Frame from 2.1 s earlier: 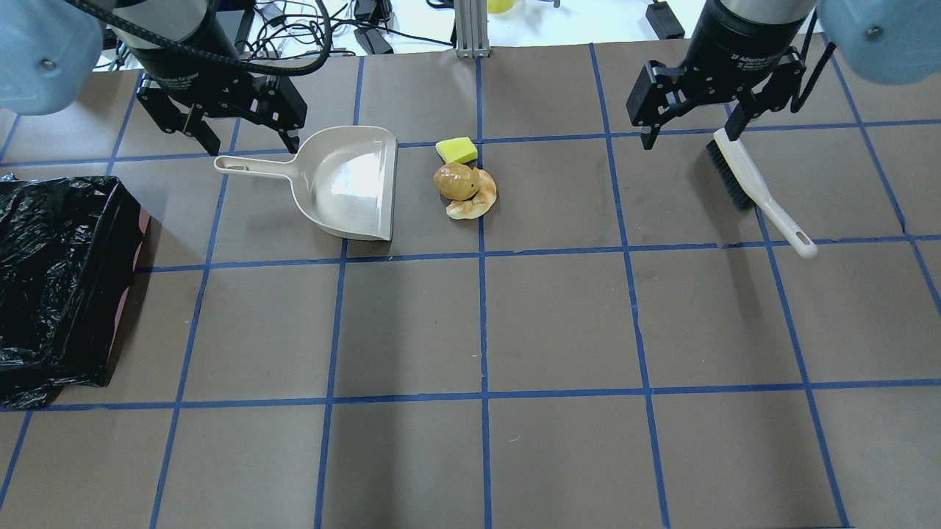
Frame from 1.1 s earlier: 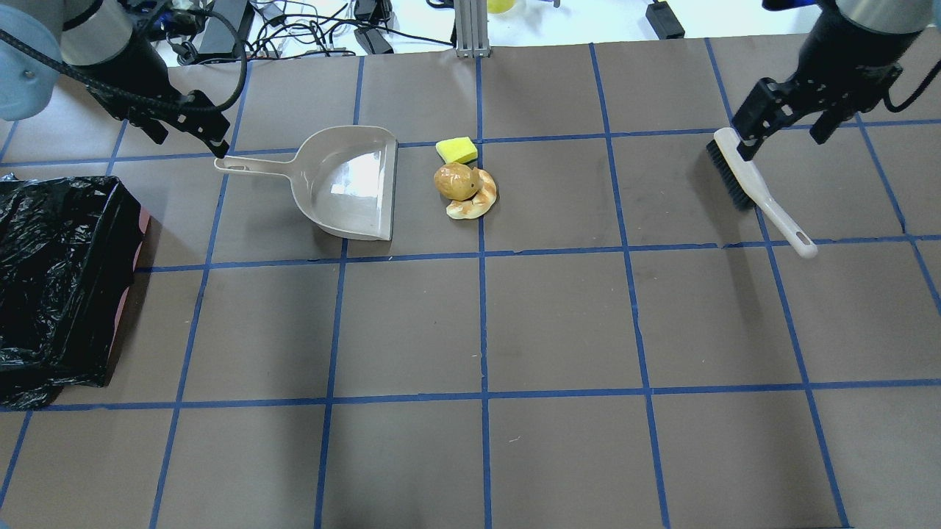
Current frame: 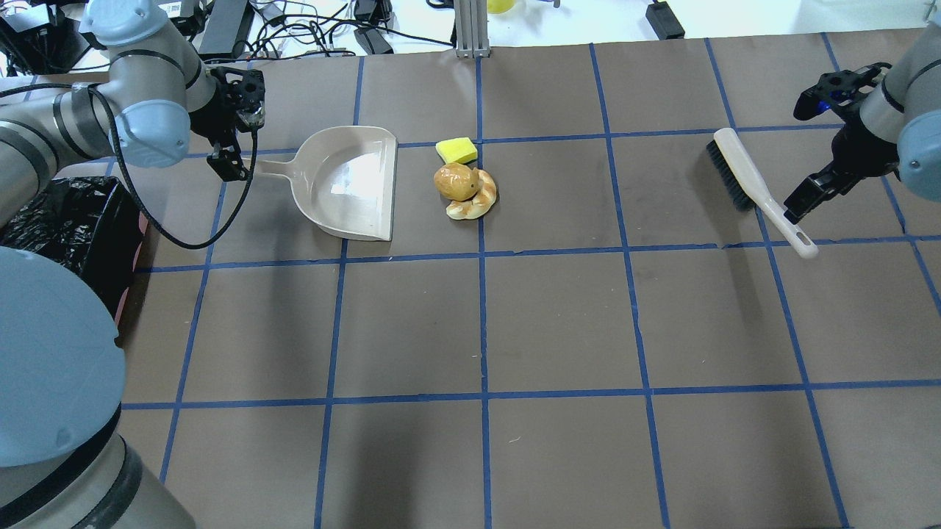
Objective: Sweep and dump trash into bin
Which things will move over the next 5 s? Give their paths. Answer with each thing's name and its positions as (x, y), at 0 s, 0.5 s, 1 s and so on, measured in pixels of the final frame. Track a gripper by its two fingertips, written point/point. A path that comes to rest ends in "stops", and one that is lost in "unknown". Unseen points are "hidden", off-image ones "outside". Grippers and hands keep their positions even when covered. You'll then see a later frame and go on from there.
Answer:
white hand brush with black bristles: (754, 187) (754, 187) (754, 187) (754, 187) (754, 187) (751, 184) (740, 178) (679, 155) (593, 167) (542, 182) (509, 187)
robot's left gripper: (247, 134)/(248, 178) (259, 149)/(254, 190) (260, 153)/(254, 194) (259, 159)/(256, 186) (259, 165)/(256, 180) stops
robot's right gripper: (791, 217)/(837, 191) (777, 223)/(820, 197) (769, 240)/(809, 215) (772, 244)/(807, 222) (774, 245)/(800, 229) (779, 242)/(792, 234) (779, 231)/(791, 224) (696, 207)/(711, 203) (595, 222)/(612, 221) (534, 239)/(550, 239) (505, 248)/(521, 248)

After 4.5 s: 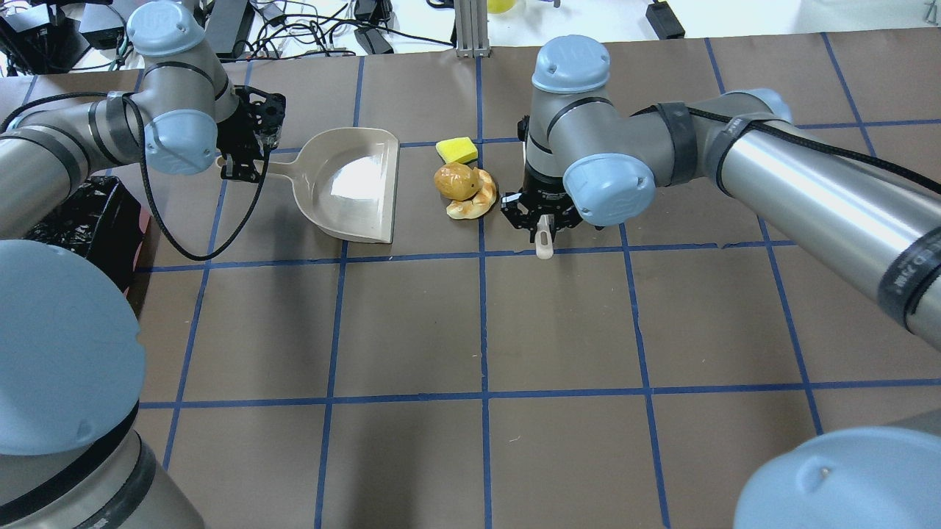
beige dustpan: (335, 182) (337, 182) (340, 182) (340, 182) (340, 182) (340, 181) (340, 178) (330, 168) (261, 158) (174, 157) hidden
white hand brush with black bristles: (540, 182) (508, 187) (487, 188) (432, 188) (380, 196) (356, 195) (370, 178) (424, 149) (576, 119) (697, 131) (727, 144)
yellow sponge: (457, 150) (457, 150) (456, 150) hidden hidden hidden hidden (354, 142) (285, 132) (204, 129) hidden
round brown bun: (454, 181) (453, 181) (445, 181) (403, 180) (376, 182) hidden hidden (324, 167) (248, 158) (162, 156) hidden
croissant: (476, 198) (475, 198) (469, 198) hidden hidden hidden hidden (340, 189) (270, 181) (185, 181) hidden
robot's left gripper: (260, 167)/(258, 182) (264, 167)/(261, 182) (265, 167)/(262, 182) (266, 167)/(263, 182) (267, 166)/(264, 181) (266, 166)/(263, 181) (268, 165)/(265, 180) (258, 158)/(256, 173) (179, 148)/(176, 164) (35, 151)/(30, 170) outside
robot's right gripper: (533, 239)/(548, 239) (505, 248)/(520, 248) (482, 248)/(498, 248) (435, 247)/(450, 249) (378, 259)/(393, 261) (334, 263)/(350, 267) (355, 242)/(371, 245) (426, 214)/(442, 216) (579, 179)/(598, 179) (727, 191)/(747, 191) (773, 204)/(791, 204)

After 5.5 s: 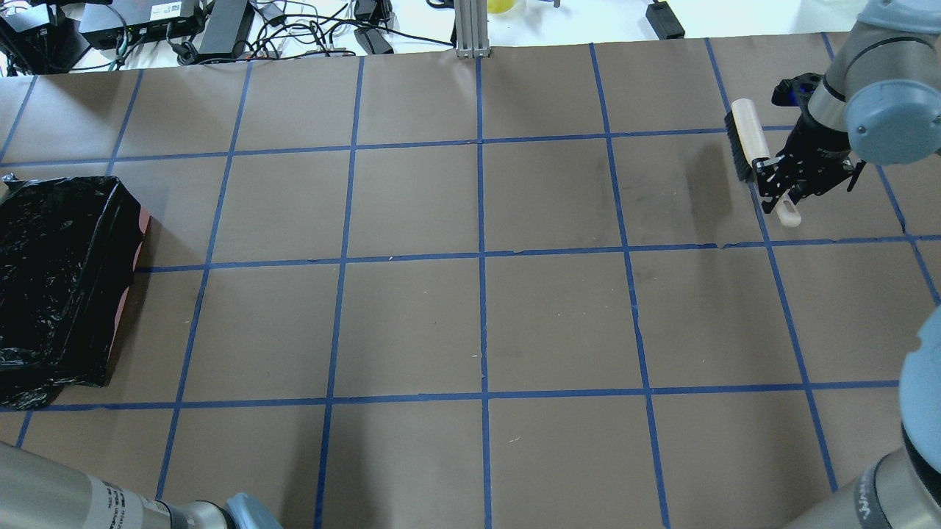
beige dustpan: hidden hidden (9, 173) (73, 167) (195, 155) (309, 146) (334, 168) (343, 186) stops
white hand brush with black bristles: (756, 157) (752, 167) (750, 176) (749, 182) (751, 188) stops
robot's left gripper: outside outside outside outside (97, 110)/(92, 128) (223, 138)/(220, 154) (259, 160)/(257, 175) (268, 171)/(265, 185) (269, 163)/(263, 190) (255, 142)/(247, 186) (217, 134)/(218, 183)
robot's right gripper: (766, 209)/(783, 209) (764, 214)/(780, 214) (758, 230)/(774, 230) (758, 232)/(775, 232) (752, 222)/(794, 221) (781, 175)/(848, 174) (765, 143)/(840, 136) (704, 149)/(778, 133) (674, 165)/(746, 145) (646, 165)/(716, 149) (657, 167)/(728, 150)

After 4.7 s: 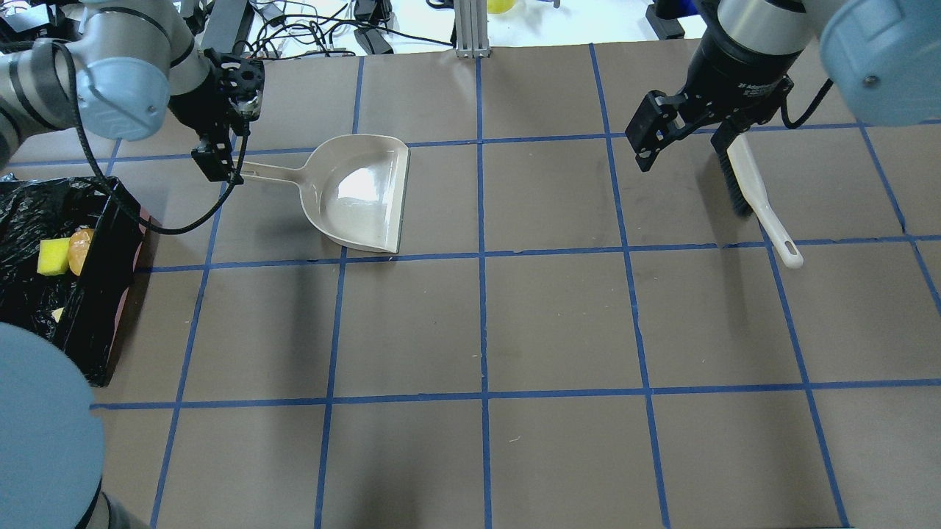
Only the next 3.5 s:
robot's left gripper: (245, 139)/(239, 184) (203, 136)/(209, 186) (173, 165)/(197, 212) (153, 175)/(218, 188) (182, 180)/(254, 173) (208, 177)/(281, 170) (202, 176)/(277, 168) (190, 173)/(266, 168)
robot's right gripper: (644, 165)/(713, 149) (663, 168)/(734, 150) (667, 171)/(739, 153) (674, 175)/(747, 157) (675, 175)/(749, 157) stops

